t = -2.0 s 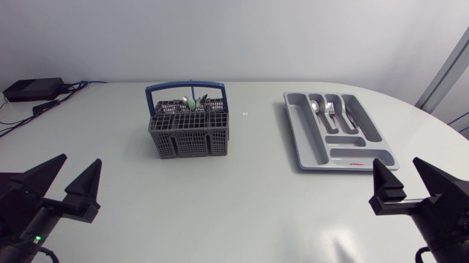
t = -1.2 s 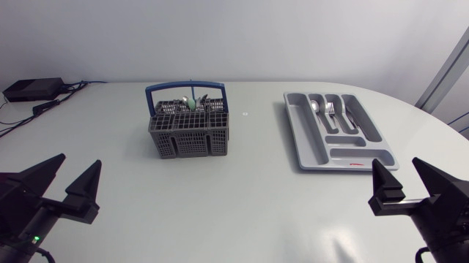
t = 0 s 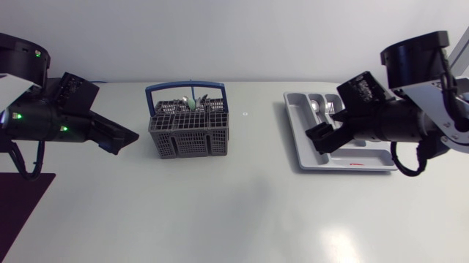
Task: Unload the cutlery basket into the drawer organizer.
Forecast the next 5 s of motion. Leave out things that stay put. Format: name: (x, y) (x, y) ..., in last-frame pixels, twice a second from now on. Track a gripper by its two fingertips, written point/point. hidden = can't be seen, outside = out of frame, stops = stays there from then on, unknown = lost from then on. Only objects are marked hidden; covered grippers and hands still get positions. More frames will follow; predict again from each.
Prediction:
gray cutlery basket with blue handle: (190, 126) (190, 126) (190, 126) (190, 126) (187, 137) (189, 151) (192, 156) (192, 156) (193, 156) (198, 156) (203, 154)
metal spoon: (187, 107) (187, 107) (187, 107) (187, 107) (184, 117) (186, 129) (189, 133) (189, 133) (190, 133) (199, 134) (210, 137)
robot's left gripper: (116, 130)/(141, 144) (131, 124)/(147, 136) (140, 126)/(154, 137) (147, 133)/(159, 142) (155, 137)/(167, 148) (153, 153)/(163, 168) (139, 153)/(149, 172) (143, 186)/(149, 212) (158, 185)/(161, 198) (161, 181)/(164, 189) (174, 145)/(177, 151)
robot's right gripper: (306, 135)/(335, 119) (254, 124)/(276, 107) (222, 109)/(241, 95) (220, 105)/(228, 100) (227, 113)/(231, 110) (230, 132)/(234, 128) (244, 134)/(265, 115) (249, 120)/(256, 116) (231, 118)/(235, 117) (236, 134)/(238, 133) (249, 161)/(251, 159)

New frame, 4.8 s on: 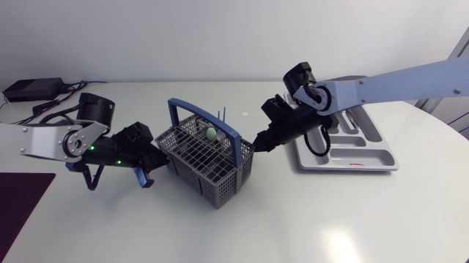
gray cutlery basket with blue handle: (206, 156) (199, 153) (197, 153) (197, 153) (197, 153) (197, 153) (195, 153) (195, 153) (196, 152) (197, 151) (202, 151)
metal spoon: (210, 136) (212, 140) (212, 140) (212, 140) (212, 140) (212, 140) (211, 140) (210, 140) (200, 147) (188, 155) (185, 156)
robot's left gripper: (168, 162)/(171, 168) (179, 127)/(182, 132) (169, 131)/(173, 138) (163, 173)/(167, 196) (166, 141)/(172, 157) (179, 160)/(182, 170) (171, 159)/(174, 168) (161, 193)/(163, 204) (167, 181)/(170, 190) (157, 160)/(160, 167) (165, 134)/(169, 140)
robot's right gripper: (250, 152)/(253, 151) (226, 180)/(229, 177) (249, 153)/(252, 151) (246, 121)/(251, 119) (239, 112)/(244, 111) (239, 113)/(244, 112) (239, 113)/(244, 112) (231, 117)/(236, 116) (233, 123)/(237, 122) (240, 142)/(244, 141) (244, 163)/(247, 161)

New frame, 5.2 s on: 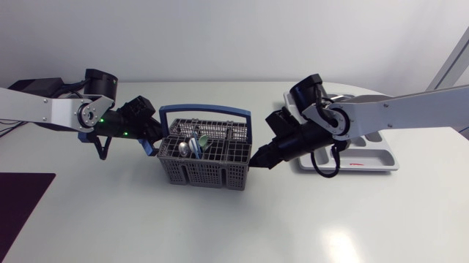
metal spoon: (186, 156) (195, 160) (194, 160) (193, 159) (193, 159) (193, 159) (193, 159) (193, 159) (192, 159) (190, 158) (186, 151)
robot's left gripper: (170, 134)/(173, 141) (172, 142)/(176, 149) (172, 140)/(176, 147) (165, 139)/(172, 150) (149, 131)/(161, 153) (173, 149)/(185, 165) (182, 150)/(193, 159) (189, 153)/(195, 157) (194, 158)/(197, 160) (190, 156)/(192, 158) (183, 137)/(186, 139)
robot's right gripper: (247, 165)/(251, 163) (255, 161)/(259, 160) (253, 164)/(257, 162) (257, 163)/(267, 158) (270, 159)/(292, 146) (271, 165)/(292, 150) (272, 169)/(293, 153) (275, 173)/(296, 158) (277, 175)/(298, 159) stops

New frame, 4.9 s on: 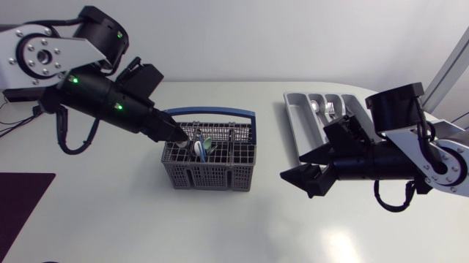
robot's left gripper: (185, 144)/(188, 146) (172, 114)/(175, 116) (180, 150)/(188, 166) (186, 164)/(198, 190) (196, 164)/(207, 189) (197, 164)/(204, 176) (199, 169)/(203, 176) (195, 166)/(198, 172) (189, 147)/(193, 153) (190, 160)/(202, 184) (194, 160)/(203, 178)
robot's right gripper: (279, 177)/(300, 161) (284, 173)/(305, 149) (284, 180)/(304, 156) (285, 189)/(304, 164) (287, 189)/(306, 164) (288, 190)/(306, 166) stops

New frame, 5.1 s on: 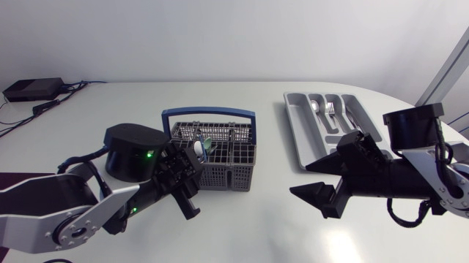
metal spoon: hidden hidden hidden hidden hidden hidden (182, 153) (182, 152) (181, 151) (181, 150) (178, 142)
robot's left gripper: (195, 160)/(203, 175) (198, 166)/(201, 172) (196, 165)/(198, 169) (195, 158)/(197, 162) (192, 152)/(194, 156) (183, 144)/(185, 147) (172, 140)/(179, 147) (172, 149)/(181, 155) (177, 151)/(182, 155) (181, 152)/(181, 153) (182, 143)/(182, 144)

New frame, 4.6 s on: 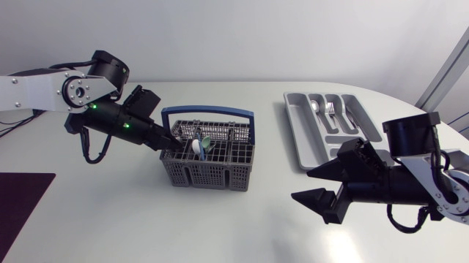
metal spoon: (181, 150) (178, 139) (174, 129) (196, 135) (224, 146) (252, 156) (259, 161) (260, 166) (260, 170) (282, 164) (325, 148)
robot's left gripper: (181, 152)/(182, 152) (180, 140)/(181, 140) (175, 124)/(175, 124) (181, 116)/(182, 117) (225, 139)/(225, 140) (253, 159)/(253, 160) (259, 163)/(259, 164) (261, 171)/(261, 172) (261, 169)/(261, 170) (240, 107)/(243, 118) (197, 125)/(210, 142)
robot's right gripper: (290, 198)/(307, 175) (290, 197)/(308, 174) (294, 199)/(312, 175) (297, 184)/(313, 155) (281, 190)/(290, 151) (268, 194)/(271, 153) (257, 195)/(257, 167) (256, 185)/(256, 174) (255, 181)/(255, 180) (265, 184)/(265, 184) (331, 153)/(331, 153)

